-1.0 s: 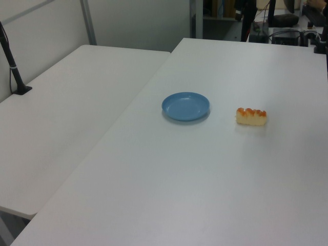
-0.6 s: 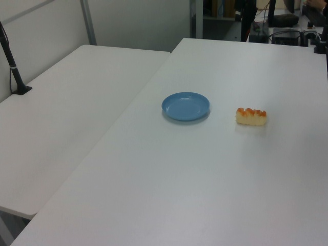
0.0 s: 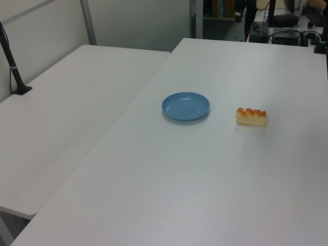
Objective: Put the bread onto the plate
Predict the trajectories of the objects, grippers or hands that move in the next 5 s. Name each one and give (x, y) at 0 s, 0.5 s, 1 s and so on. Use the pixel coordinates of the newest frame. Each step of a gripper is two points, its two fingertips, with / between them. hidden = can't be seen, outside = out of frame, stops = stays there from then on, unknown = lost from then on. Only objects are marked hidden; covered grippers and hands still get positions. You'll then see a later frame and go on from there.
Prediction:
bread roll: (251, 117) (251, 117) (251, 117) (251, 117) (251, 117) (251, 117) (251, 117) (251, 117) (243, 107) (222, 79) (200, 84)
gripper: (248, 14)/(238, 22) (249, 15)/(238, 23) (249, 15)/(238, 23) (248, 15)/(238, 24) (248, 16)/(239, 25) (269, 41)/(270, 52) (261, 82)/(260, 94) (257, 106)/(254, 119) (248, 117)/(245, 125) (225, 81)/(220, 86) (200, 86)/(194, 90)

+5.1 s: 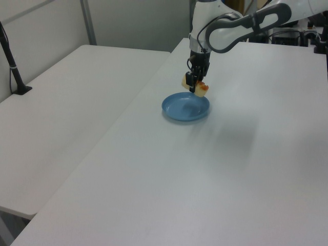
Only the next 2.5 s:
bread roll: (195, 86) (191, 95) (189, 99) stops
gripper: (198, 87)/(192, 92) (195, 95)/(186, 101) (195, 91)/(182, 99) (219, 47)/(204, 54) (252, 15)/(236, 22) (251, 17)/(243, 26)

